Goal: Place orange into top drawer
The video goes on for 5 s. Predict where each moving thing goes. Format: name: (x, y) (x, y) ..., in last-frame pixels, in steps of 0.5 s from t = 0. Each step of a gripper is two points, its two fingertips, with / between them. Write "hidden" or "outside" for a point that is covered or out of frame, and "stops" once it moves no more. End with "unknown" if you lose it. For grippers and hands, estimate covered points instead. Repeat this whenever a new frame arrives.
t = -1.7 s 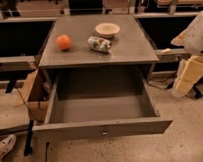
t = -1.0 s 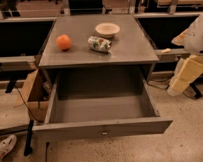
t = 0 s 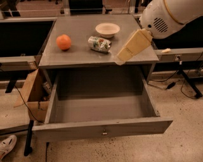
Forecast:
robot gripper with yellow fingers: (118, 62)/(140, 20) (104, 57)/(123, 23) (90, 52)/(107, 26) (75, 46)/(93, 25) (70, 43)/(89, 23) (66, 42)/(86, 23) (58, 41)/(76, 22) (51, 41)/(66, 22) (49, 43)/(63, 24) (51, 45)/(63, 28) (54, 47)/(60, 34)

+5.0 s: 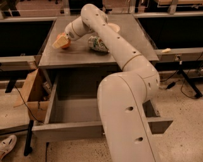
orange: (64, 40) (69, 37) (74, 34) (86, 33) (92, 35) (89, 38) (83, 48) (74, 67) (64, 82) (58, 92) (59, 95)
robot gripper with yellow fingers: (54, 47)/(60, 34) (59, 42)/(65, 31) (65, 38)/(70, 27) (76, 38)/(81, 25) (82, 40)/(88, 27) (79, 44)/(84, 30) (74, 56)/(77, 40) (67, 77)/(67, 59) (57, 92)/(57, 75) (51, 102)/(50, 85) (53, 105)/(52, 88)

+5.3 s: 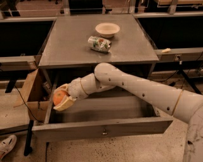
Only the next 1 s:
orange: (61, 98) (70, 104) (75, 104)
robot gripper with yellow fingers: (55, 108)/(55, 92) (64, 112)/(64, 97) (69, 113)/(70, 98)

